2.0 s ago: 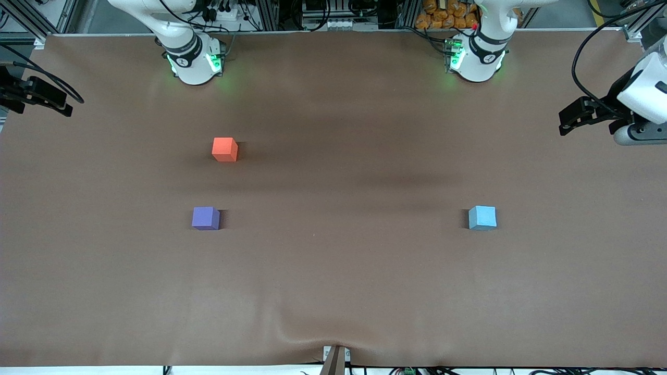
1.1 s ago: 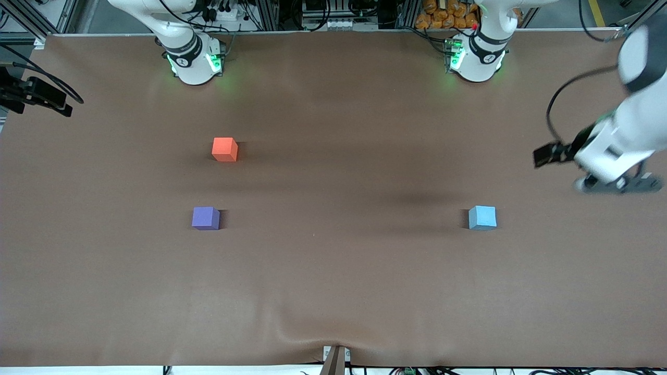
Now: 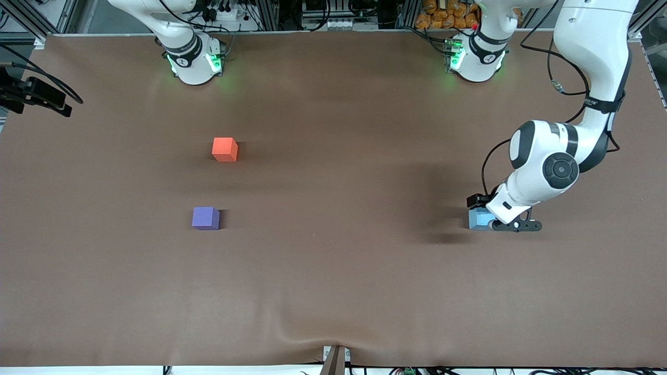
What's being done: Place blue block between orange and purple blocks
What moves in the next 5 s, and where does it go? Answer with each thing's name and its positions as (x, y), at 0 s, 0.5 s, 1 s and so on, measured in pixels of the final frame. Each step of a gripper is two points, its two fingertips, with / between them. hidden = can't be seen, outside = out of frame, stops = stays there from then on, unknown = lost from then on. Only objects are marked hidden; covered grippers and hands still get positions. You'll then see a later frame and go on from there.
light blue block: (483, 218) (483, 218) (483, 222) hidden hidden hidden hidden (324, 174) stops
robot's left gripper: (473, 207)/(501, 207) (471, 212)/(499, 213) (473, 223)/(491, 224) (472, 225)/(491, 226) (389, 195)/(407, 195) (316, 163)/(332, 162) (314, 171)/(330, 170) (300, 170)/(329, 170) (380, 198)/(417, 190) (496, 193)/(537, 185) (565, 162)/(611, 160)
robot's right gripper: (24, 110)/(68, 112) (24, 109)/(68, 112) (24, 109)/(68, 112) (24, 110)/(68, 113) (24, 109)/(68, 112) (24, 109)/(68, 112) (27, 112)/(70, 114) (44, 126)/(86, 127) (117, 140)/(153, 136) (207, 151)/(240, 145) (285, 163)/(316, 161)

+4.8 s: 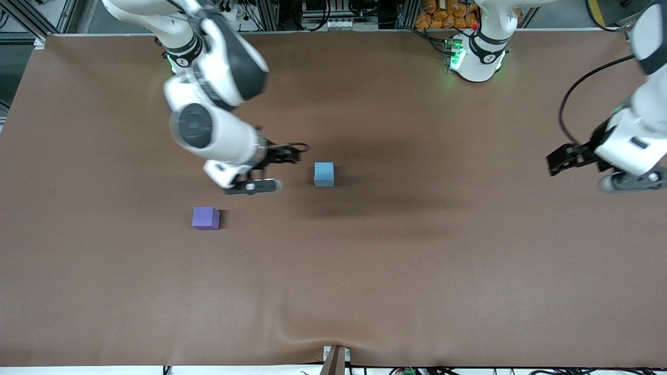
light blue block: (324, 174) (324, 174) (324, 174) (318, 175) (301, 179) (255, 182) (215, 183) stops
robot's left gripper: (553, 171)/(598, 167) (565, 141)/(611, 143) (570, 125)/(615, 127) (564, 126)/(609, 128) (564, 134)/(607, 134) (563, 136)/(607, 136) (567, 142)/(611, 142) (567, 149)/(611, 149) stops
robot's right gripper: (263, 163)/(294, 160) (303, 168)/(331, 166) (307, 175)/(334, 174) (313, 174)/(340, 173) (305, 173)/(321, 173) (241, 178)/(257, 177) (204, 182)/(218, 180) (199, 182)/(212, 180) (204, 181)/(217, 180) (207, 181)/(220, 181) (197, 177)/(223, 176)

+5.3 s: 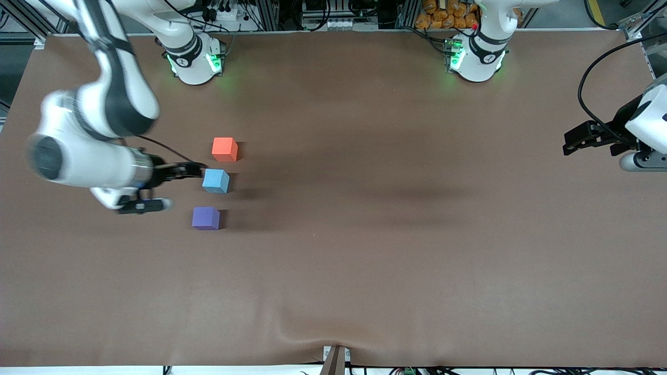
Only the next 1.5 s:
robot's right gripper: (172, 177)/(201, 174) (88, 164)/(127, 159) (48, 134)/(90, 131) (41, 109)/(83, 110)

